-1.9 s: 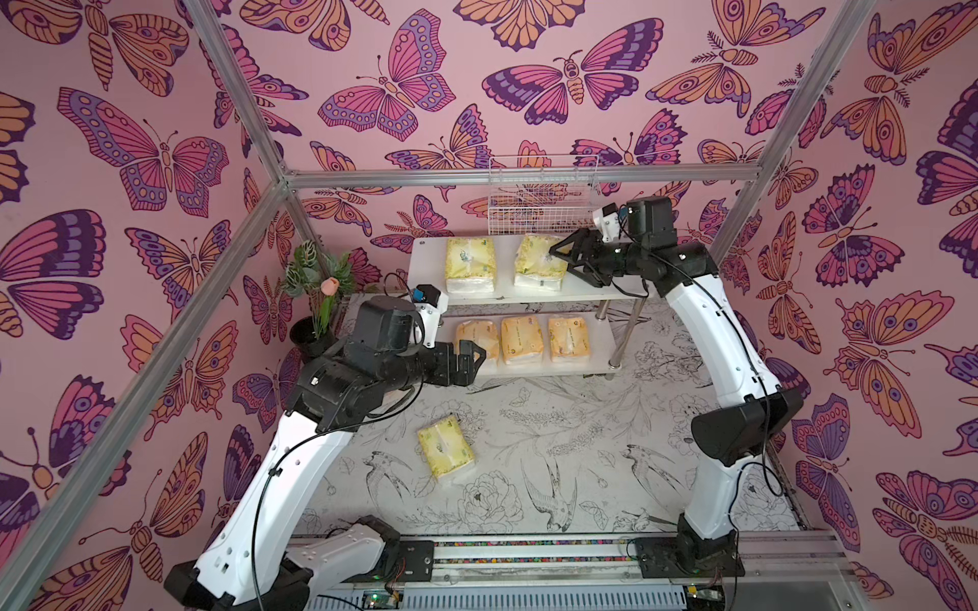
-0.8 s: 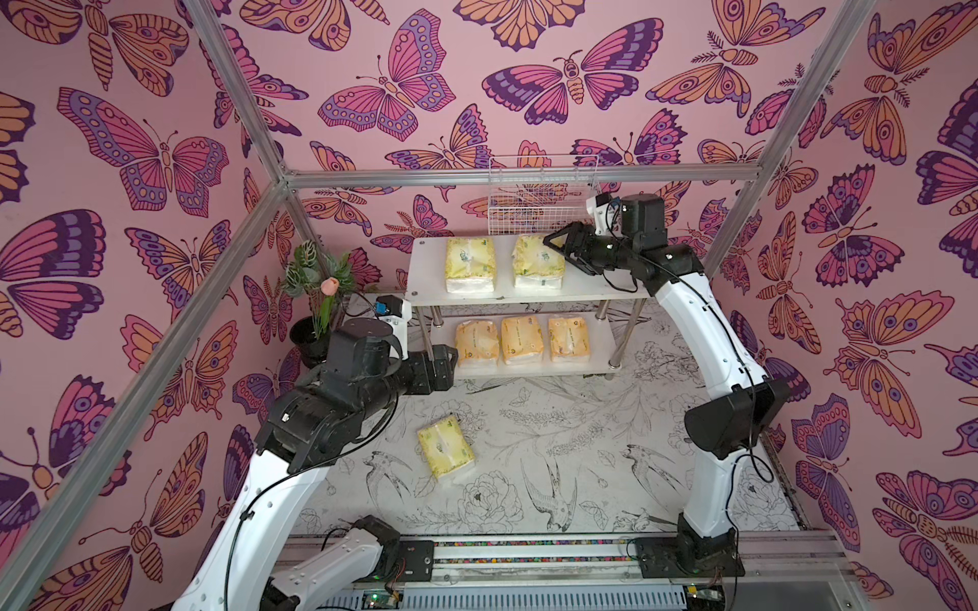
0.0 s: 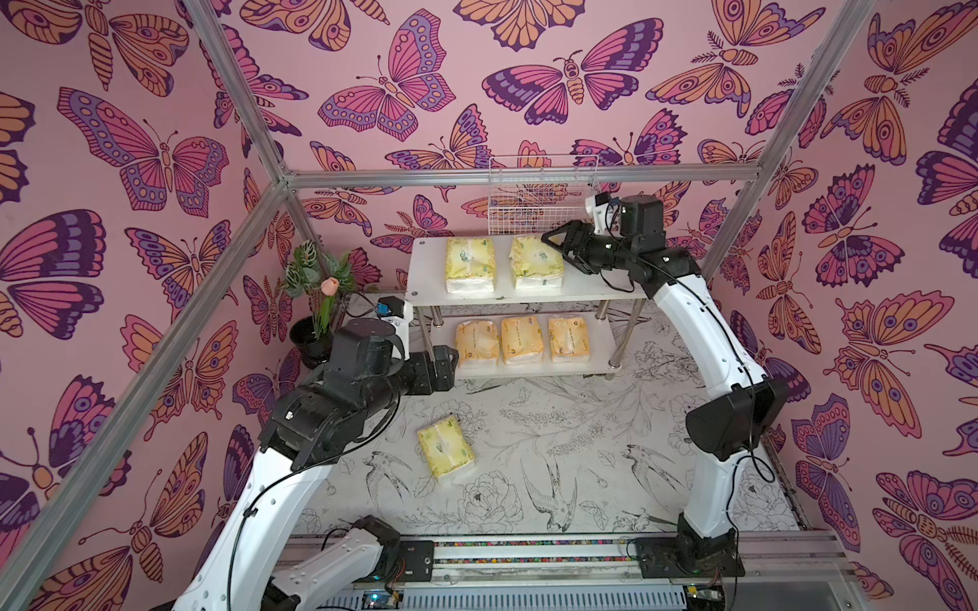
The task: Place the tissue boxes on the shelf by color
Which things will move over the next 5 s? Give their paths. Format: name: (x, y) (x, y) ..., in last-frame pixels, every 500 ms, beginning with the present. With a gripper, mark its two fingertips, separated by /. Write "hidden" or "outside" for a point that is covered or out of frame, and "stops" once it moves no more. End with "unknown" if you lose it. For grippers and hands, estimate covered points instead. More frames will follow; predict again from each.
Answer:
yellow tissue pack: (446, 448) (446, 448) (446, 448) (447, 448) (453, 447) (478, 447) (497, 449) (497, 449) (498, 451) (504, 454) (511, 453)
robot's left gripper: (411, 357)/(457, 354) (400, 374)/(446, 368) (397, 438)/(438, 423) (412, 456)/(449, 438) (428, 448)/(461, 430) (467, 443)/(499, 430) (478, 445)/(510, 433) (478, 446)/(508, 432) (480, 444)/(508, 426) stops
robot's right gripper: (542, 237)/(557, 251) (554, 244)/(570, 259) (556, 331)/(576, 335) (543, 425)/(565, 427) (546, 431)/(569, 435) (544, 435)/(566, 441) (529, 447)/(552, 455) (507, 442)/(526, 451) (502, 441)/(516, 452) (500, 448)/(508, 457) (511, 459)/(514, 462)

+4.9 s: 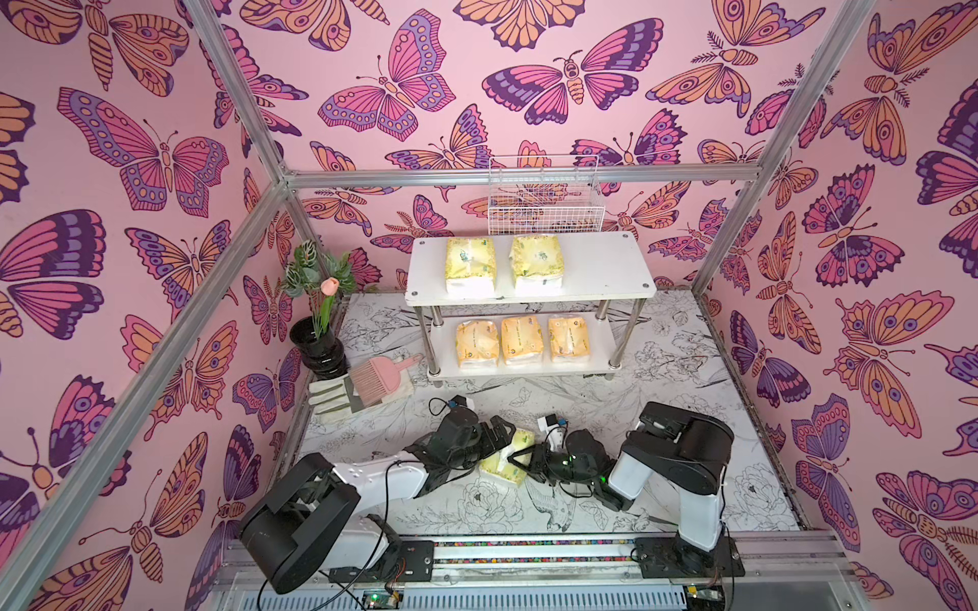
yellow tissue pack: (509, 457) (519, 439) (557, 407) (609, 345) (628, 279) (619, 261) (615, 261) (614, 263) (612, 263) stops
robot's left gripper: (487, 445)/(514, 428) (475, 406)/(510, 398) (457, 388)/(496, 396) (460, 371)/(500, 380) (458, 352)/(499, 359) stops
robot's right gripper: (509, 460)/(512, 462) (520, 448)/(522, 451) (558, 410)/(562, 412) (613, 351)/(617, 354) (631, 277)/(634, 281) (620, 259)/(622, 265) (619, 252)/(630, 272) (631, 254)/(647, 271) (627, 247)/(640, 265) (619, 232)/(627, 252) (612, 228)/(619, 248)

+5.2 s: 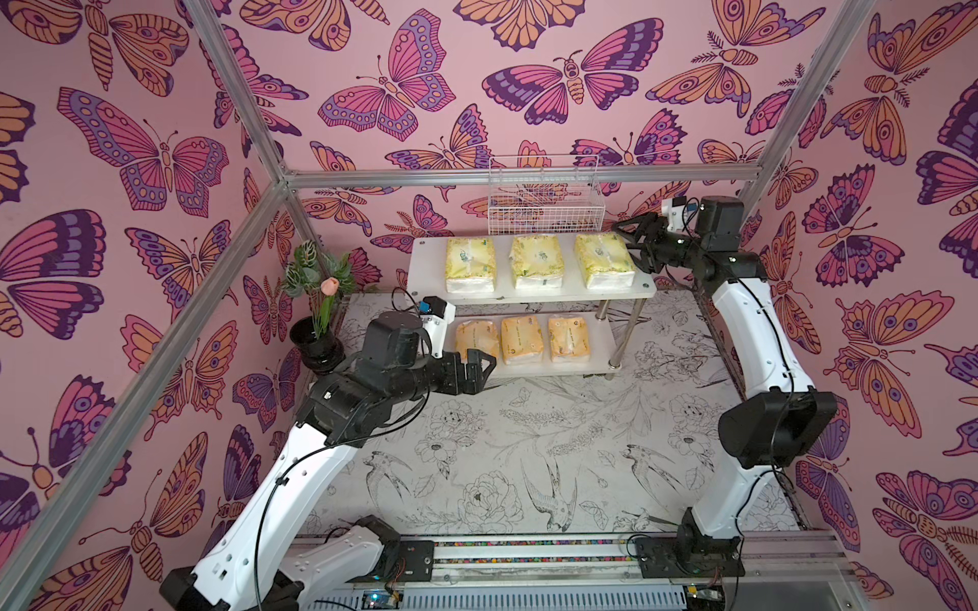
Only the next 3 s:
robot's left gripper: (455, 358)/(495, 362) (400, 346)/(448, 343) (348, 346)/(404, 339) (360, 369)/(406, 364) (376, 386)/(415, 383) (382, 378)/(419, 377) (385, 377)/(422, 376)
robot's right gripper: (613, 225)/(620, 247) (646, 226)/(663, 248) (683, 297)/(721, 316) (686, 358)/(731, 375) (673, 384)/(715, 399) (650, 378)/(689, 387) (651, 367)/(689, 375)

